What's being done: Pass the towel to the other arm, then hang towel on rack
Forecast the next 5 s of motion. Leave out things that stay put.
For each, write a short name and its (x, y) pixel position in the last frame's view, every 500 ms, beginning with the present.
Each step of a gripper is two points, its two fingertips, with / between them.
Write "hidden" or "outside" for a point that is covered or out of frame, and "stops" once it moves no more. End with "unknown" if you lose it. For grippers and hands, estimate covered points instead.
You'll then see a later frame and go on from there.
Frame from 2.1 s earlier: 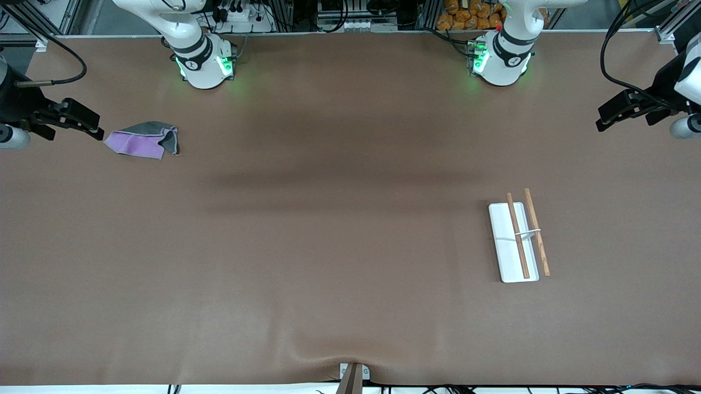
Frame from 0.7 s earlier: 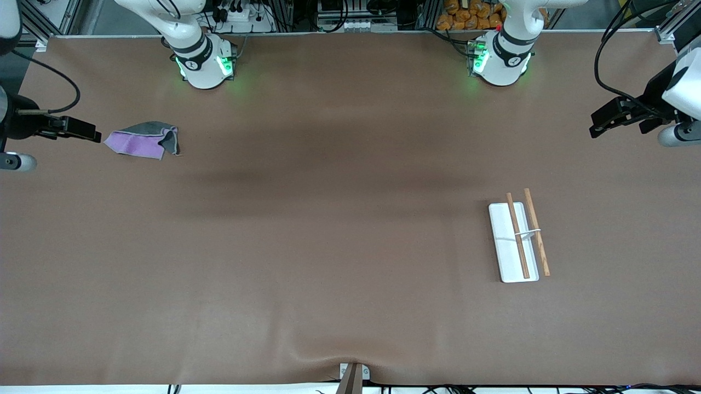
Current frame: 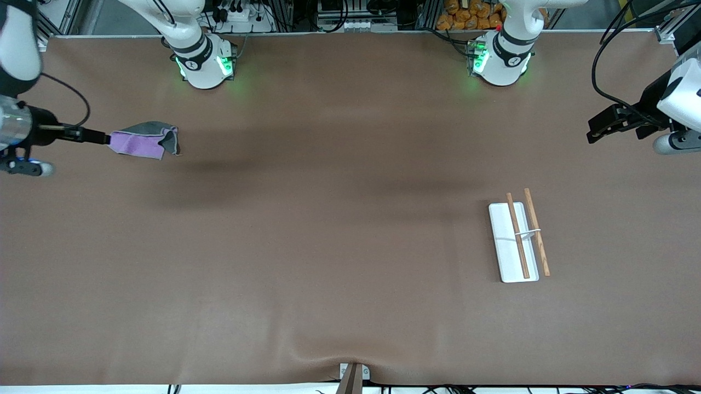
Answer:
purple and grey towel: (145, 140) (145, 140) (145, 140) (145, 140) (145, 140) (145, 140) (147, 138) (150, 137) (155, 142) (172, 159) (228, 164)
robot's left gripper: (590, 140)/(635, 136) (587, 145)/(631, 141) (583, 148)/(626, 144) (579, 149)/(623, 146) (576, 149)/(620, 146) (576, 149)/(620, 146) (576, 149)/(620, 146) (574, 152)/(617, 149) (572, 156)/(614, 153) (571, 158)/(614, 155) (567, 167)/(609, 165)
robot's right gripper: (76, 134)/(110, 139) (95, 131)/(123, 136) (118, 134)/(144, 139) (137, 138)/(158, 142) (144, 134)/(162, 137) (149, 131)/(165, 134) (152, 127)/(160, 129) (157, 124)/(157, 124) (150, 129)/(150, 129) (154, 138)/(154, 138) (200, 140)/(201, 141)

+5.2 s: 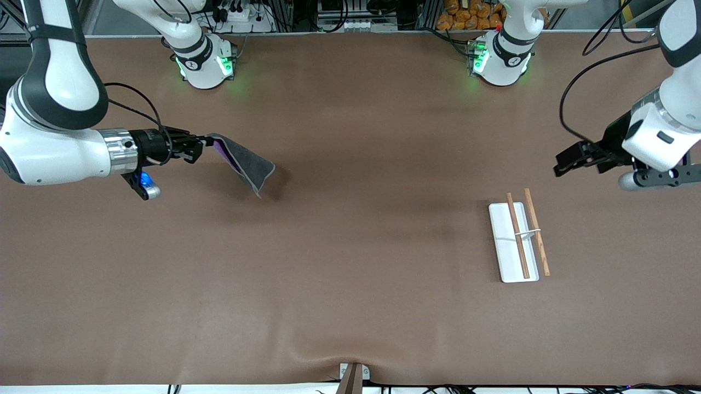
purple and grey towel: (246, 165) (289, 172) (332, 179) (334, 187) (343, 193) (355, 197) (384, 201) (448, 219) (482, 229) (507, 238) (516, 242)
robot's left gripper: (557, 173)/(597, 169) (492, 208)/(524, 196) (395, 216)/(424, 201) (357, 204)/(383, 185) (346, 195)/(363, 176) (357, 191)/(359, 190) (392, 201)/(393, 200) (459, 214)/(459, 214) (508, 229)/(509, 228) (520, 236)/(521, 236) (537, 241)/(538, 241)
robot's right gripper: (212, 140)/(213, 140) (258, 145)/(259, 146) (313, 149)/(313, 149) (327, 156)/(327, 157) (354, 160)/(354, 160) (359, 162)/(359, 163) (360, 160)/(359, 164) (343, 144)/(344, 178) (265, 132)/(277, 167) (159, 133)/(190, 150) (68, 137)/(108, 141)

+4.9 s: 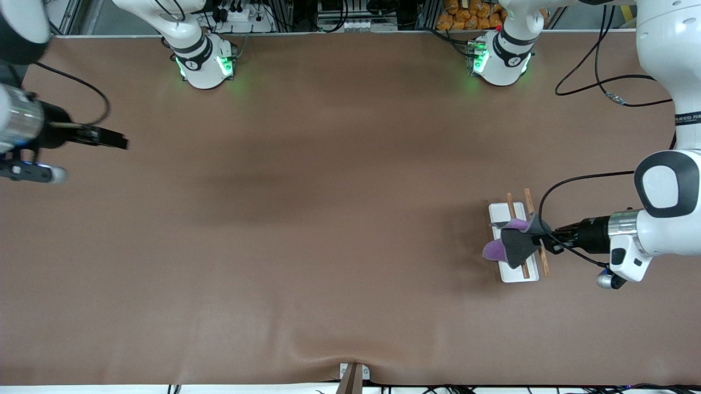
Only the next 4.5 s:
robot's left gripper: (532, 240)/(533, 240) (549, 242)/(549, 242) (558, 241)/(559, 241) (560, 240)/(560, 240) (557, 243)/(569, 237) (564, 246)/(581, 237) (564, 243)/(589, 237) (585, 225)/(617, 222) (600, 192)/(643, 192) (598, 156)/(643, 158)
robot's right gripper: (88, 139)/(127, 144) (65, 135)/(104, 138) (61, 135)/(103, 135) stops

